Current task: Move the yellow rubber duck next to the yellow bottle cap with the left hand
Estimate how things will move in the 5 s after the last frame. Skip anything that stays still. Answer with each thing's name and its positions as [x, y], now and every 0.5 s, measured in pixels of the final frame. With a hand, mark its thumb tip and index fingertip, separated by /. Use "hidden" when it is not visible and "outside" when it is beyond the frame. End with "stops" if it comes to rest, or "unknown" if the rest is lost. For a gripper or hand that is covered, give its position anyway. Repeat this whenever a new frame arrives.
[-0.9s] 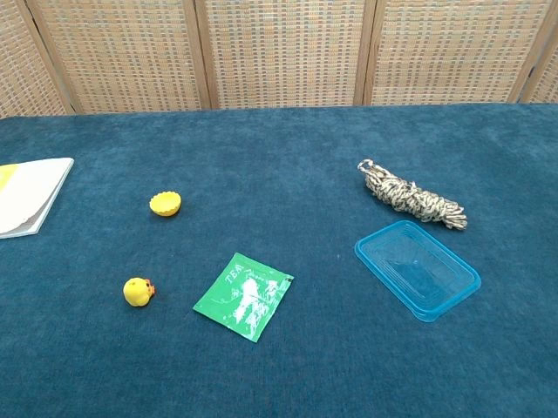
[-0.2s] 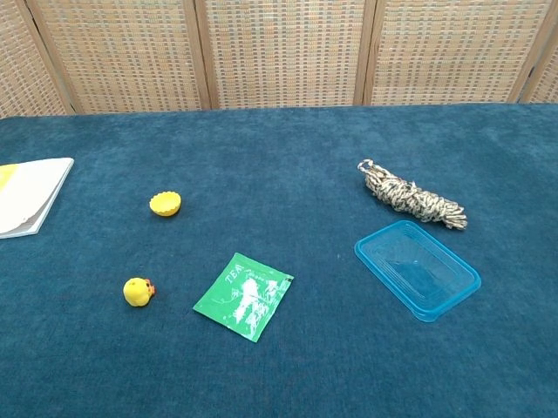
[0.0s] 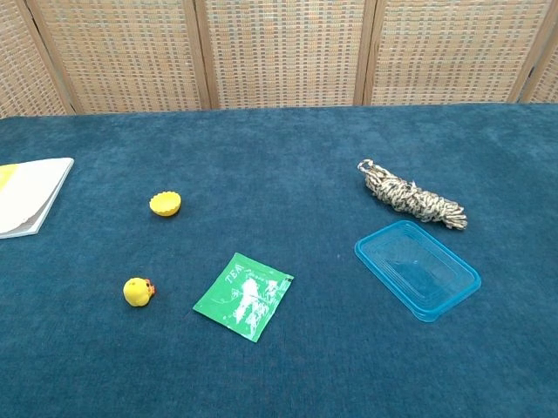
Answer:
left robot hand: outside outside outside [0, 239]/[81, 174] [48, 272]/[111, 222] [86, 291]/[135, 254] [97, 300]/[143, 265] [109, 304]/[151, 273] [115, 305]/[146, 282] [120, 303]/[144, 285] [118, 289]/[140, 272]

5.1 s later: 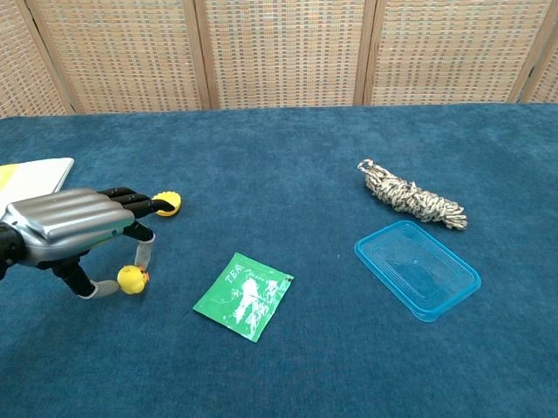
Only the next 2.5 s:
yellow rubber duck: [133, 280] [127, 235] [137, 198] [157, 188] [164, 193] [164, 200]
left robot hand: [118, 286]/[139, 269] [114, 241]/[132, 225] [126, 205]/[141, 191] [146, 195]/[160, 180] [153, 198]/[170, 180] [153, 202]/[186, 164]

